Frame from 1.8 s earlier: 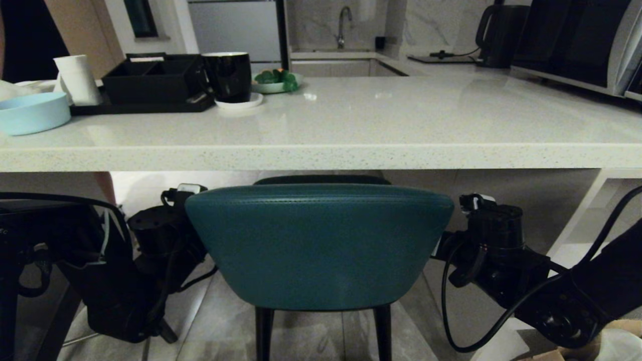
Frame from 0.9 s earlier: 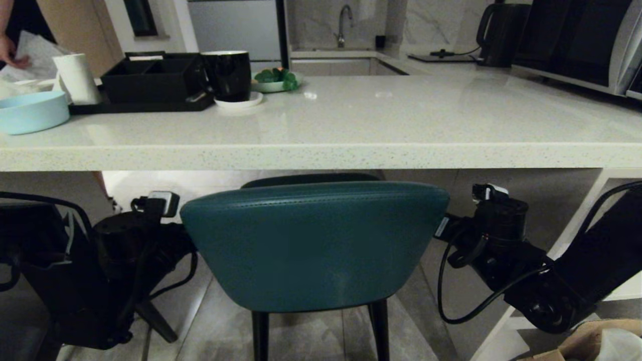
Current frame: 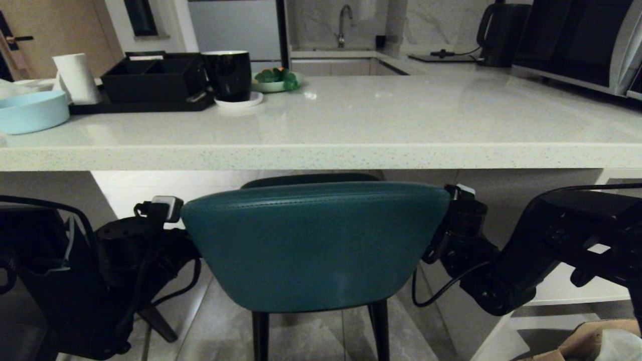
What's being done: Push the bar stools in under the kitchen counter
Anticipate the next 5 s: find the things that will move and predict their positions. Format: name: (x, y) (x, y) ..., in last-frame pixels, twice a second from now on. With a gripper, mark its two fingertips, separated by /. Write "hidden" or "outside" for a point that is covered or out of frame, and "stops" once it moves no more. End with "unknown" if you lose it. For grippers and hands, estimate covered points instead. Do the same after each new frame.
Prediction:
teal bar stool: (316, 261) (303, 265) (306, 268) (307, 268) (308, 268) (309, 268) (313, 270) (320, 272) (330, 274) (335, 274) (341, 274)
dark gray bar stool: (35, 316) (35, 316) (35, 316) (40, 311) (49, 299) (60, 283) (73, 263) (83, 248) (88, 242) stops
robot's left gripper: (214, 212)/(215, 212) (215, 215)/(216, 215) (220, 219)/(221, 219) (224, 219)/(225, 219) (226, 222)/(228, 222) (228, 222)/(229, 222) (227, 223)/(229, 223) (234, 226)/(235, 226) (225, 219)/(227, 219) (200, 214)/(202, 214) (217, 211)/(219, 211)
robot's right gripper: (424, 196)/(425, 196) (406, 207)/(407, 207) (410, 209)/(411, 209) (410, 208)/(411, 208) (410, 209)/(411, 209) (411, 209)/(412, 209) (413, 212)/(414, 212) (418, 206)/(419, 206) (451, 197)/(452, 197) (485, 198)/(486, 198) (503, 226)/(504, 226)

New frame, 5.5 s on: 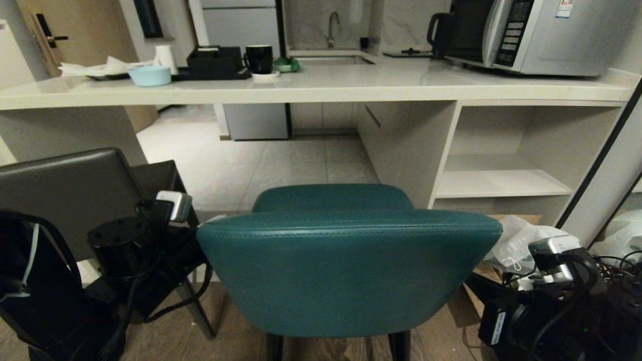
teal bar stool: (346, 274) (336, 265) (338, 261) (333, 261) stops
robot's left gripper: (237, 210)/(238, 210) (242, 210)/(244, 210) (260, 198)/(261, 198) (252, 199)/(254, 199) (195, 160)/(197, 160) (113, 161)/(115, 161) outside outside outside outside outside
robot's right gripper: (461, 261)/(462, 260) (436, 234)/(437, 234) (430, 210)/(431, 210) (433, 213)/(434, 213) (464, 203)/(466, 203) (553, 184)/(554, 184) outside outside outside outside outside

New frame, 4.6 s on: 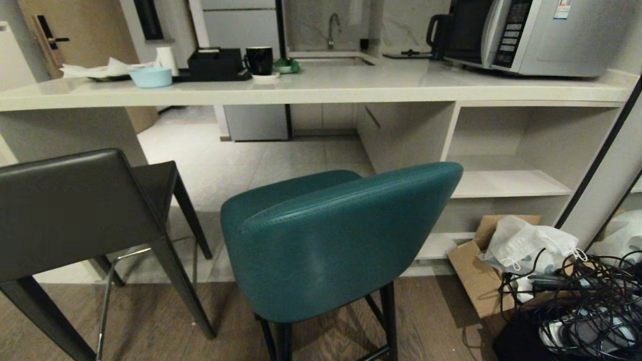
teal bar stool: (333, 261) (333, 261) (333, 261) (333, 261) (333, 261) (333, 261) (333, 261) (333, 261) (333, 261) (332, 256) (331, 244)
dark gray bar stool: (88, 242) (88, 242) (88, 242) (88, 242) (88, 242) (88, 242) (88, 242) (88, 242) (88, 242) (91, 238) (100, 230)

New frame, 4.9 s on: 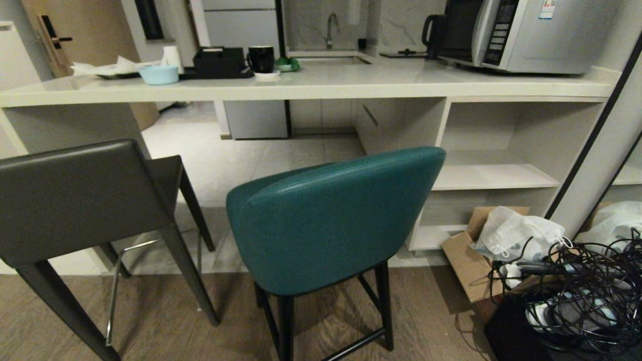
teal bar stool: (329, 245) (337, 241) (348, 239) (388, 239) (428, 239) (465, 239) (495, 239) (521, 237) (545, 235) (560, 236) (580, 251)
dark gray bar stool: (98, 231) (105, 227) (114, 224) (144, 225) (175, 225) (210, 226) (249, 226) (288, 226) (324, 224) (343, 224) (347, 239)

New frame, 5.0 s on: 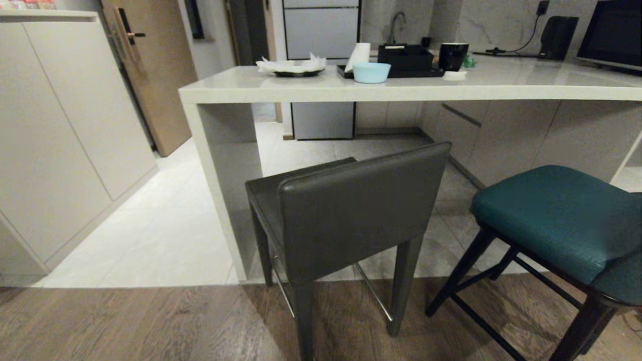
teal bar stool: (580, 251) (588, 259) stops
dark gray bar stool: (347, 239) (349, 245) (349, 247) (349, 247) (349, 247) (349, 247) (349, 247) (339, 244) (324, 241) (315, 239) (315, 239)
robot's left gripper: outside outside outside (81, 225)/(83, 224) (194, 211)/(196, 210) (267, 232)/(268, 232) (314, 230)/(316, 229) (313, 248)/(315, 248) (275, 234)/(276, 234) (263, 223)/(265, 223) (247, 229)/(248, 228)
robot's right gripper: outside outside outside (609, 229)/(610, 229) (531, 160)/(532, 160) (499, 146)/(500, 146) (475, 149)/(476, 149) (448, 155)/(448, 155) (438, 166)/(439, 166) (434, 172)/(434, 172) (454, 172)/(454, 173)

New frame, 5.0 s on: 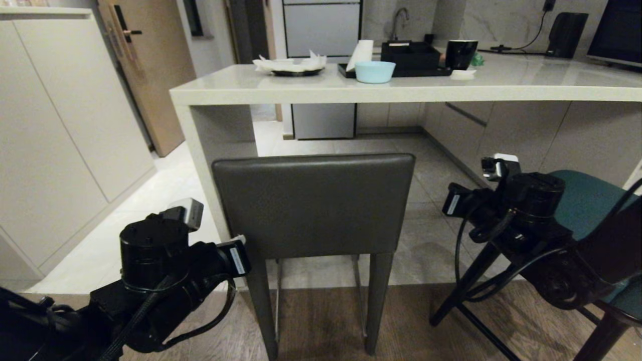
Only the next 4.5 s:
teal bar stool: (590, 261) (590, 261) (590, 261) (594, 265) (600, 271) (617, 293) (632, 323) (636, 335) stops
robot's left gripper: (247, 229)/(248, 228) (237, 220)/(238, 220) (243, 214)/(245, 214) (252, 209)/(253, 209) (256, 207)/(257, 207) (257, 207)/(258, 207) (257, 208)/(258, 208) (252, 225)/(253, 225) (222, 243)/(224, 244) (165, 234)/(166, 234)
robot's right gripper: (454, 172)/(454, 173) (457, 219)/(458, 219) (419, 211)/(420, 211) (407, 200)/(408, 200) (399, 197)/(400, 197) (397, 202)/(398, 202) (398, 204)/(399, 203) (401, 206)/(402, 206) (427, 207)/(428, 207) (523, 190)/(524, 190)

